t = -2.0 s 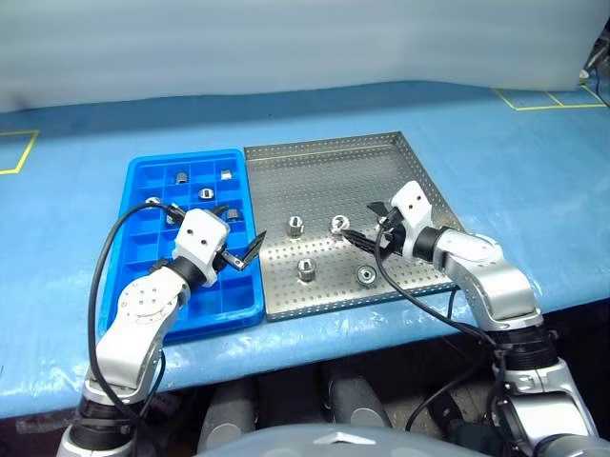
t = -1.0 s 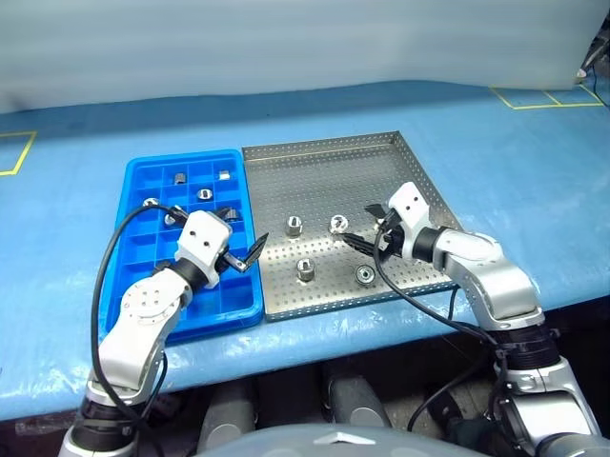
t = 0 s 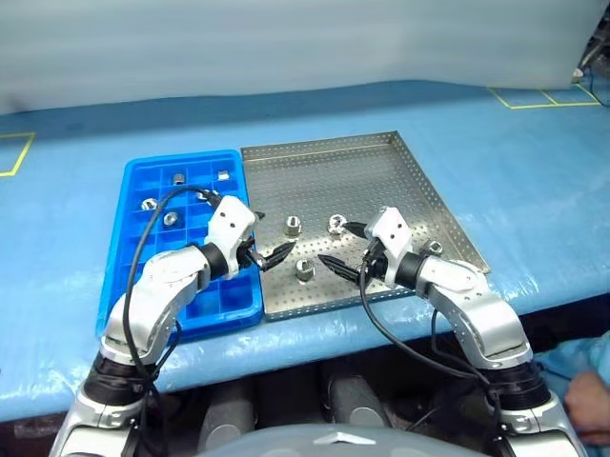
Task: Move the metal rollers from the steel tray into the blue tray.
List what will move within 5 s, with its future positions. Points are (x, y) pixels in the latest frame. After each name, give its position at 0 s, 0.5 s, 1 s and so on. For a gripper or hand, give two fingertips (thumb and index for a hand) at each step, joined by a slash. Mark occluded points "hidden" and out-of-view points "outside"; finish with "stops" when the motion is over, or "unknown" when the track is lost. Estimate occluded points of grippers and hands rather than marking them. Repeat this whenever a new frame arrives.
metal roller: (304, 269) (283, 268) (271, 264) (263, 252) (209, 239) (154, 233) (140, 242) (129, 253) (118, 264) (108, 269) (107, 269)
metal roller: (293, 226) (269, 227) hidden (257, 231) (277, 228) (300, 226) (297, 226) (286, 228) (276, 229) (266, 227) (261, 221)
metal roller: (336, 225) (312, 222) (301, 222) (301, 222) hidden hidden hidden hidden (317, 223) (311, 222) (310, 222)
metal roller: (383, 215) (357, 208) (345, 206) (345, 206) (367, 212) (392, 219) (389, 218) (377, 214) (365, 210) (356, 208) (356, 208)
metal roller: (432, 250) hidden hidden hidden hidden (445, 258) (436, 253) (424, 247) (411, 241) (402, 238) (401, 237)
left gripper: (265, 214)/(295, 242) (274, 242)/(299, 272) (270, 254)/(287, 267) (262, 243)/(279, 251) (207, 228)/(225, 234) (149, 225)/(167, 225) (168, 222)/(187, 224) (212, 213)/(233, 221) (256, 204)/(279, 218) (264, 219)/(280, 227) (260, 213)/(275, 223)
right gripper: (317, 255)/(341, 225) (323, 252)/(351, 224) (323, 247)/(353, 218) (315, 250)/(342, 222) (297, 260)/(320, 227) (278, 274)/(296, 235) (280, 274)/(298, 235) (287, 270)/(307, 233) (294, 266)/(317, 232) (295, 262)/(319, 229) (291, 261)/(314, 228)
human hand on the right: (583, 436)/(593, 442) (575, 378)/(581, 397) (593, 341)/(591, 357) (589, 338)/(585, 354) outside outside outside outside (595, 360)/(590, 375) (590, 352)/(584, 367) (589, 350)/(584, 365)
human hand on the left: outside outside (590, 296)/(588, 309) (591, 296)/(588, 309) outside outside outside outside (600, 310)/(596, 324) (593, 305)/(589, 318) (589, 314)/(585, 326)

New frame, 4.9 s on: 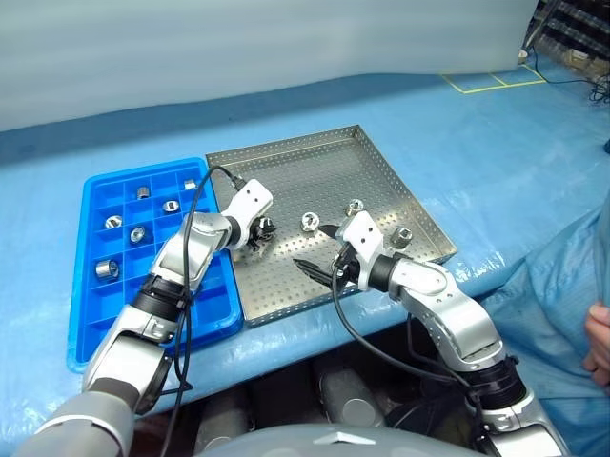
metal roller: (107, 269) hidden (142, 248) (151, 242) (150, 242) (145, 244) (127, 255) (93, 280) (83, 288) (91, 282) (84, 288)
metal roller: (265, 226) (247, 203) (162, 265) (148, 289) hidden hidden (123, 323) (99, 347) (91, 356) (97, 350) (92, 356)
metal roller: (310, 222) (310, 222) (339, 226) (347, 227) hidden hidden (324, 224) (299, 221) (350, 200) (370, 203) (363, 203)
metal roller: (339, 268) (339, 268) hidden hidden hidden (368, 276) (356, 272) (331, 267) (323, 266) (328, 266) (324, 265)
metal roller: (356, 208) (356, 208) (387, 217) (395, 220) (394, 220) (391, 219) hidden (336, 204) (334, 204) (341, 204) (335, 204)
metal roller: (401, 237) (401, 238) (433, 253) (440, 258) (440, 257) (439, 255) (423, 247) hidden hidden hidden (379, 229)
left gripper: (264, 218)/(277, 228) (244, 192)/(265, 204) (154, 253)/(179, 266) (139, 279)/(166, 287) (124, 268)/(168, 276) (190, 223)/(229, 240) (267, 200)/(300, 217) (286, 203)/(313, 224) (273, 206)/(303, 229) (284, 210)/(311, 233) (313, 230)/(333, 262)
right gripper: (293, 259)/(317, 228) (283, 268)/(302, 232) (261, 293)/(275, 251) (263, 289)/(278, 249) (270, 279)/(288, 242) (295, 244)/(320, 217) (318, 238)/(350, 214) (328, 238)/(361, 215) (324, 239)/(358, 216) (326, 242)/(359, 218) (340, 251)/(371, 221)
human hand on the right: (590, 350)/(584, 366) (585, 347)/(582, 361) outside outside outside (604, 379)/(607, 402) (385, 221)/(380, 222) (303, 213)/(295, 205) (355, 200)/(340, 193) (411, 189)/(399, 184) (536, 303)/(524, 297)
human hand on the left: (591, 310)/(586, 323) (583, 328)/(581, 339) outside outside outside outside outside outside (601, 394)/(601, 408) (596, 401)/(595, 415) (586, 349)/(569, 359)

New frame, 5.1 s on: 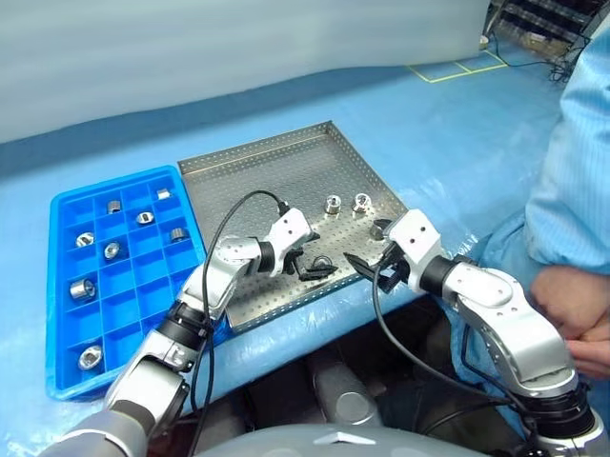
metal roller: (82, 289) (80, 291) (81, 290) hidden (154, 239) hidden (209, 203) (322, 228) (306, 234) (304, 234) (281, 227)
metal roller: (91, 358) (88, 360) (89, 358) hidden (148, 303) (148, 307) (147, 308) hidden hidden hidden hidden
metal roller: (361, 203) (360, 203) (362, 203) (388, 211) (431, 228) (431, 228) (429, 227) (417, 221) (404, 216) (401, 215) (413, 220)
metal roller: (322, 265) (295, 243) (265, 215) (186, 237) (152, 260) (170, 257) (181, 268) hidden hidden hidden hidden
metal roller: (333, 204) (331, 203) (332, 204) (357, 210) (398, 222) (398, 222) (397, 221) (394, 220) hidden (370, 212) (382, 216)
metal roller: (379, 229) hidden hidden (404, 239) (445, 260) (445, 260) (443, 258) (433, 252) (420, 245) (417, 245) (428, 251)
left gripper: (319, 235)/(338, 268) (294, 225)/(314, 250) (265, 203)/(286, 220) (185, 229)/(207, 243) (147, 251)/(172, 261) (162, 244)/(190, 254) (167, 228)/(211, 244) (208, 216)/(247, 233) (235, 214)/(272, 234) (226, 217)/(263, 239) (181, 232)/(222, 245)
right gripper: (343, 253)/(374, 222) (331, 255)/(360, 224) (316, 258)/(343, 227) (295, 258)/(319, 227) (280, 264)/(301, 229) (283, 264)/(305, 229) (290, 261)/(313, 228) (306, 244)/(333, 219) (310, 229)/(340, 212) (289, 231)/(317, 212) (269, 228)/(288, 214)
human hand on the right: (564, 331)/(553, 326) (572, 328)/(564, 334) (572, 328)/(572, 344) (577, 330)/(576, 350) (476, 273)/(462, 285) (168, 216)/(155, 213) (215, 199)/(206, 194) (380, 216)/(372, 217) (487, 269)/(479, 274) (595, 395)/(587, 403) outside
human hand on the left: (583, 335)/(562, 345) (576, 321)/(553, 322) (563, 309)/(555, 317) (573, 319)/(570, 330) outside outside outside outside outside outside outside

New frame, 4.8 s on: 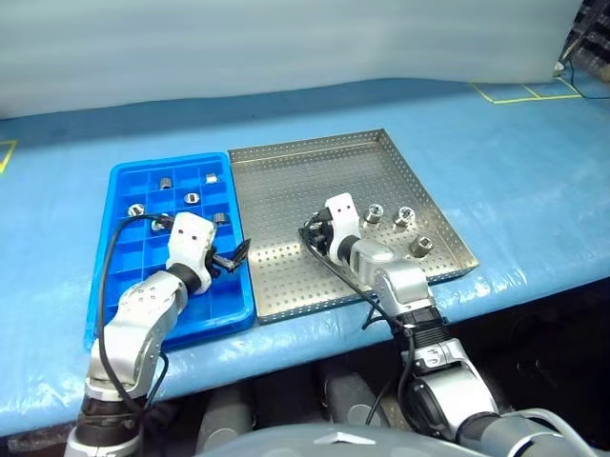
metal roller: (310, 233) (239, 218) (220, 230) (221, 231) (227, 236) (190, 254) (135, 287) (104, 310) (107, 308) (131, 292) (166, 270)
metal roller: hidden (143, 308) (148, 305) (151, 303) hidden hidden (75, 385) hidden (55, 412) (73, 391) (103, 355)
metal roller: (404, 216) (426, 226) (437, 232) (442, 235) (448, 237) (408, 220) (347, 201) (311, 193) (313, 193) (339, 200) (376, 208)
metal roller: hidden (178, 269) (184, 265) (188, 263) hidden hidden (104, 328) (75, 358) (77, 355) (100, 334) (133, 306)
metal roller: (374, 213) (393, 220) (405, 226) (409, 227) (415, 229) (376, 216) (346, 207) (279, 198) (286, 199) (258, 207) (202, 220)
metal roller: (420, 247) (440, 258) (452, 265) (455, 269) (461, 272) (424, 251) (367, 227) (336, 218) (338, 218) (362, 226) (396, 239)
left gripper: (213, 221)/(251, 239) (132, 249)/(180, 255) (120, 260)/(170, 263) (126, 259)/(175, 264) (192, 219)/(235, 228) (260, 190)/(295, 205) (304, 181)/(328, 201) (291, 189)/(307, 201) (284, 192)/(297, 201) (253, 201)/(267, 210) (196, 215)/(213, 223)
right gripper: (299, 230)/(315, 219) (224, 225)/(246, 207) (205, 239)/(226, 220) (206, 241)/(226, 219) (247, 225)/(266, 200) (284, 239)/(305, 212) (309, 254)/(333, 227) (315, 251)/(340, 226) (314, 248)/(340, 222) (306, 250)/(329, 222) (294, 253)/(314, 224)

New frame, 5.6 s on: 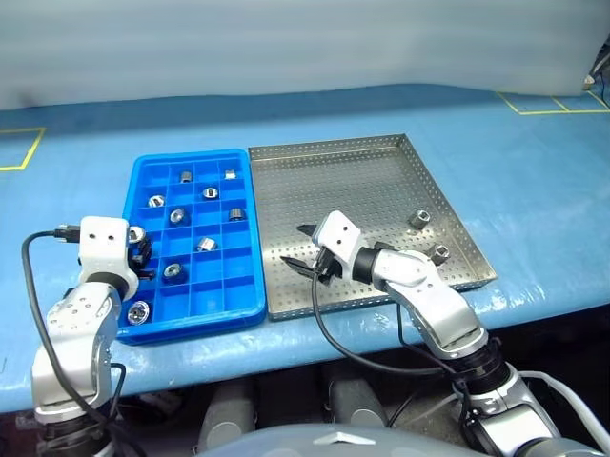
metal roller: (207, 245) hidden hidden (124, 293) (102, 312) (96, 317) (95, 318) (150, 281) (202, 248) (204, 247) (207, 246)
metal roller: (138, 312) (138, 312) (136, 313) (86, 373) (51, 423) (47, 429) (46, 431) (91, 374) hidden hidden hidden
metal roller: (419, 219) (419, 219) (416, 217) (356, 200) hidden (302, 188) hidden hidden (416, 216) (418, 218) (421, 219)
metal roller: (173, 272) hidden hidden (116, 317) (73, 360) (69, 367) (67, 368) hidden hidden hidden hidden
metal roller: (136, 235) (141, 242) (149, 247) (83, 299) (31, 350) (26, 356) (24, 359) hidden hidden hidden hidden
metal roller: (437, 254) (437, 254) (435, 252) (378, 230) (334, 214) (330, 213) (325, 187) (249, 225) (189, 264) (198, 282) (207, 301)
left gripper: (129, 231)/(149, 238) (191, 204)/(215, 214) (271, 169)/(299, 184) (319, 178)/(339, 196) (332, 203)/(349, 212) (330, 205)/(344, 214) (325, 175)/(342, 187) (247, 212)/(268, 222) (185, 249)/(210, 260) (189, 252)/(220, 265) (193, 255)/(231, 269)
right gripper: (280, 257)/(296, 227) (295, 259)/(311, 229) (312, 263)/(328, 232) (331, 262)/(353, 236) (342, 262)/(366, 238) (343, 258)/(368, 235) (335, 254)/(358, 231) (304, 256)/(323, 230) (275, 262)/(293, 231) (288, 248)/(308, 221) (301, 233)/(323, 210)

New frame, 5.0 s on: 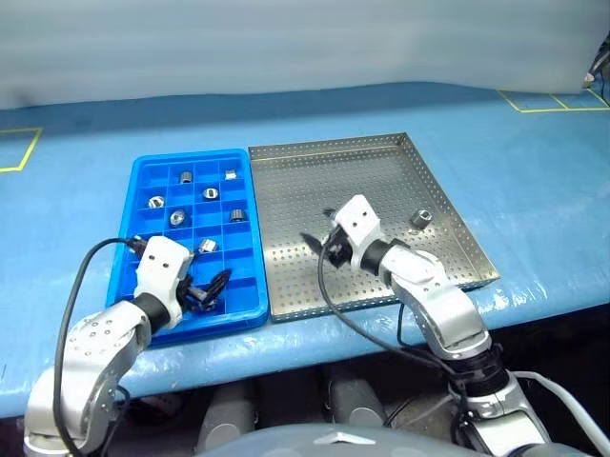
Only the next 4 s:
metal roller: (207, 246) (194, 252) (176, 260) (175, 261) (177, 260) (190, 254) (204, 248) (212, 245) (210, 245)
metal roller: hidden hidden hidden hidden (116, 339) (126, 329) (138, 317) (147, 312) hidden
metal roller: (421, 219) hidden hidden hidden (320, 204) (283, 225) (239, 249) (242, 261) (244, 264)
metal roller: hidden hidden hidden hidden hidden (164, 279) (170, 275) (183, 270) hidden
metal roller: hidden (132, 260) (113, 273) hidden hidden hidden hidden hidden (149, 250)
metal roller: (207, 301) hidden hidden hidden (183, 317) (193, 310) (205, 303) stops
left gripper: (193, 255)/(231, 269) (232, 233)/(263, 251) (250, 229)/(280, 247) (224, 222)/(258, 237) (175, 212)/(215, 222) (154, 228)/(195, 240) (152, 242)/(193, 255) (174, 233)/(212, 247) (207, 218)/(245, 236)
right gripper: (301, 233)/(323, 210) (345, 200)/(369, 189) (366, 193)/(390, 188) (347, 197)/(369, 191) (312, 201)/(335, 189) (260, 230)/(284, 212) (218, 259)/(244, 236) (247, 233)/(268, 211) (294, 227)/(317, 200)

